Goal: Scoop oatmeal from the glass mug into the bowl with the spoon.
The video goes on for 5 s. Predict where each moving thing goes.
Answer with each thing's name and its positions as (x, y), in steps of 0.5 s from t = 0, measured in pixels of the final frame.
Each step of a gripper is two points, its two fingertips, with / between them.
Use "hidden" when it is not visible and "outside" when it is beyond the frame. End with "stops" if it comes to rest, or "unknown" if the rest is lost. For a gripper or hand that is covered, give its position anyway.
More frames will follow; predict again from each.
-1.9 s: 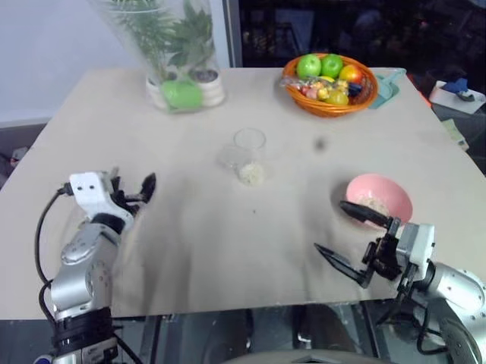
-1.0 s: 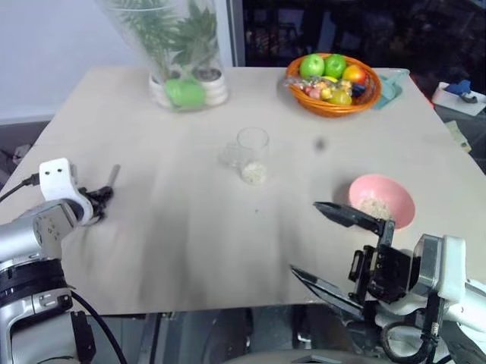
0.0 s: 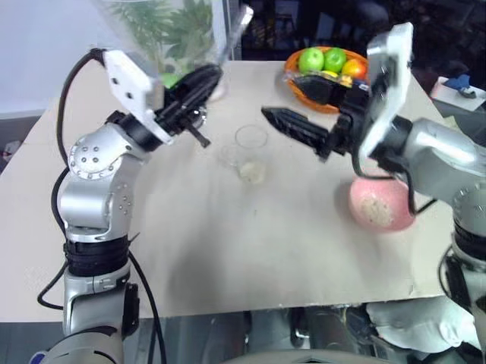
metal spoon: (217, 71) (240, 82) (231, 77) (225, 71) (260, 67) (269, 74) (280, 72) (316, 54) (355, 68) (370, 73) (365, 78)
left gripper: (217, 66)/(222, 71) (240, 79)/(243, 85) (232, 71)/(236, 77) (225, 65)/(229, 71) (259, 64)/(262, 70) (267, 70)/(270, 76) (258, 61)/(267, 73) (196, 33)/(228, 66) (183, 131)/(204, 137) (212, 140)/(226, 145) (228, 134)/(238, 140)
right gripper: (291, 79)/(261, 109) (286, 71)/(261, 88) (301, 35)/(284, 50) (297, 34)/(285, 38) (266, 50)/(255, 52) (272, 51)/(263, 53) (285, 45)/(277, 48) (328, 27)/(320, 31) (365, 45)/(358, 48) (380, 50)/(374, 53) (376, 54)/(369, 57)

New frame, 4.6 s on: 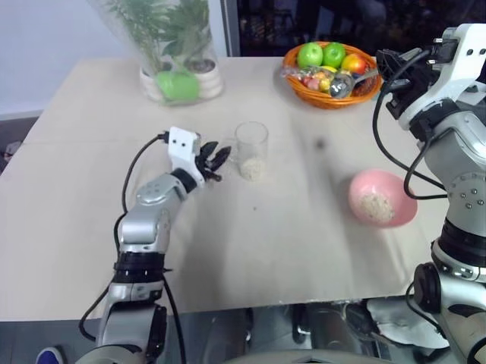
metal spoon: (373, 74) (359, 80) (331, 89) (315, 103) (312, 120) (325, 116) (343, 115) (381, 119) (406, 134) (420, 146) (437, 160)
clear glass mug: (251, 152) (256, 146) (271, 132) (286, 121) (299, 123) (305, 125) (317, 129) (342, 135) (346, 152) (349, 157) (351, 158)
left gripper: (218, 142)/(231, 146) (232, 130)/(241, 136) (251, 109)/(256, 112) (269, 92)/(273, 95) (282, 92)/(286, 96) (289, 96)/(293, 99) (299, 99)/(304, 102) (325, 102)/(330, 106) (335, 118)/(339, 122) (341, 123)/(346, 127) (344, 125)/(348, 129)
right gripper: (384, 51)/(377, 54) (369, 56)/(363, 59) (338, 65)/(331, 68) (316, 81)/(310, 84) (307, 106)/(300, 109) (329, 100)/(323, 103) (352, 96)/(347, 99) (398, 98)/(393, 101) (428, 115)/(422, 117) (447, 129)/(442, 132) (467, 144)/(463, 146)

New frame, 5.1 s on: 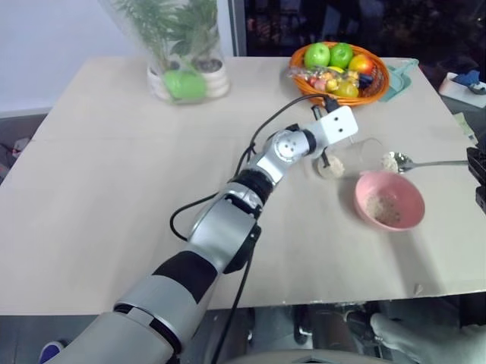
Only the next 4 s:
metal spoon: (440, 163) (443, 172) (427, 150) (364, 136) (287, 133) (223, 140) (196, 143) stops
clear glass mug: (351, 158) (348, 157) (330, 147) (301, 141) (269, 135) (214, 142) (188, 146) stops
left gripper: (344, 126)/(349, 130) (341, 124)/(345, 128) (320, 115)/(324, 118) (285, 114)/(290, 118) (248, 116)/(253, 119) (189, 132)/(196, 135) (157, 146)/(170, 148) (168, 165)/(187, 169) (192, 181)/(208, 190)
right gripper: (472, 147)/(467, 149) (456, 151)/(450, 153) (434, 129)/(429, 132) (406, 124)/(392, 137) (360, 136)/(336, 163) (360, 173)/(337, 212) (365, 191)/(343, 235) (393, 202)/(371, 241) (434, 221)/(409, 252)

